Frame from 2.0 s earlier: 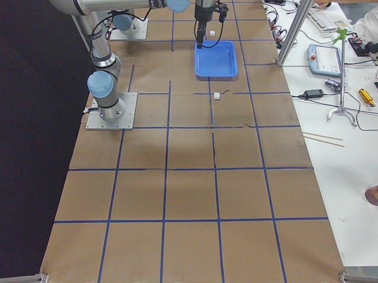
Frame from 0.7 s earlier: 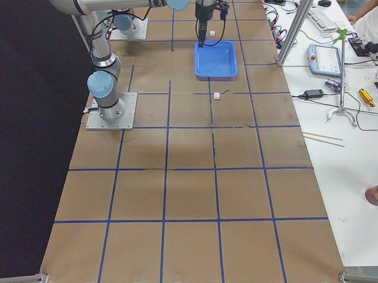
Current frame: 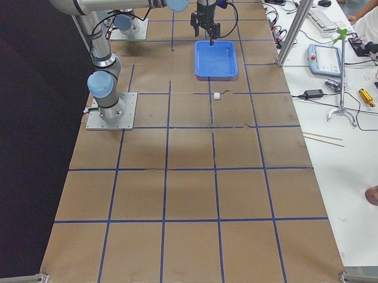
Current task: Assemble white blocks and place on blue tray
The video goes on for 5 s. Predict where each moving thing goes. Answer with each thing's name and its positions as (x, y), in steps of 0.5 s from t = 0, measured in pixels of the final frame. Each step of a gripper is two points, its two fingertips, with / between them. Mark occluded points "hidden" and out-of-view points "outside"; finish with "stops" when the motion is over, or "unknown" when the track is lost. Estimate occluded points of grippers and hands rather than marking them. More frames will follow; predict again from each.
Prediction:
small white block: hidden hidden hidden hidden hidden hidden (217, 30) (215, 43) (214, 50) (213, 54) (213, 57)
robot's left gripper: (221, 9)/(208, 10) (224, 22)/(212, 22) (221, 27)/(209, 27) (218, 33)/(207, 32) (217, 34)/(208, 33) (216, 32)/(211, 32) (219, 32)/(214, 31) (218, 44)/(213, 44) (216, 56)/(211, 56) (217, 56)/(210, 56) (223, 41)/(210, 42)
robot's right gripper: (198, 37)/(211, 45) (201, 48)/(219, 50) (207, 61)/(225, 63) (211, 76)/(227, 77) (211, 88)/(226, 87) (208, 95)/(223, 94) (205, 97)/(220, 97) (206, 97)/(221, 97) (207, 97)/(221, 97) (211, 98)/(217, 98) (212, 98)/(218, 97)

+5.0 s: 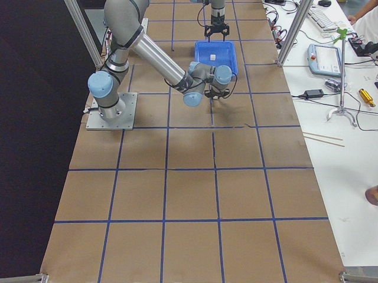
small white block: (217, 96) (221, 90) (222, 83) (219, 71) (216, 63) (216, 62) (215, 61) stops
robot's left gripper: (223, 41)/(210, 42) (218, 12)/(204, 12) outside outside outside outside outside stops
robot's right gripper: (212, 98)/(218, 97) (219, 95)/(225, 94) (218, 84)/(224, 83) (214, 72)/(220, 71) (212, 64)/(218, 64) (211, 62)/(217, 62) (212, 64)/(217, 63) (211, 63)/(216, 63) stops

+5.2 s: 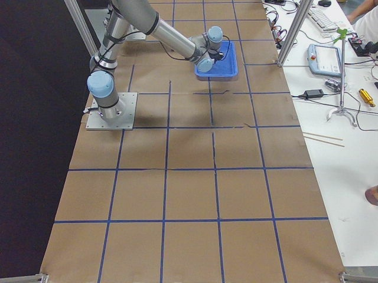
robot's right gripper: (209, 63)/(214, 63) (210, 63)/(215, 62) (210, 63)/(215, 62) (210, 63)/(215, 62) (206, 61)/(218, 60) (206, 60)/(219, 60) (207, 61)/(220, 60) (207, 63)/(221, 65) (207, 64)/(220, 70) (210, 51)/(218, 62) (212, 37)/(212, 48)

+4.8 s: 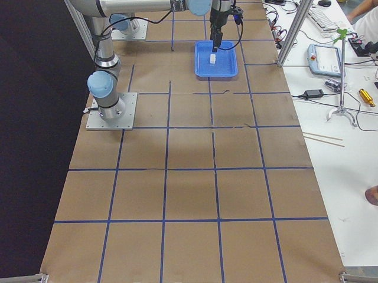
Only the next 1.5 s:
robot's right gripper: (212, 41)/(214, 52) (211, 33)/(210, 45) (208, 34)/(206, 45) (203, 35)/(201, 46)

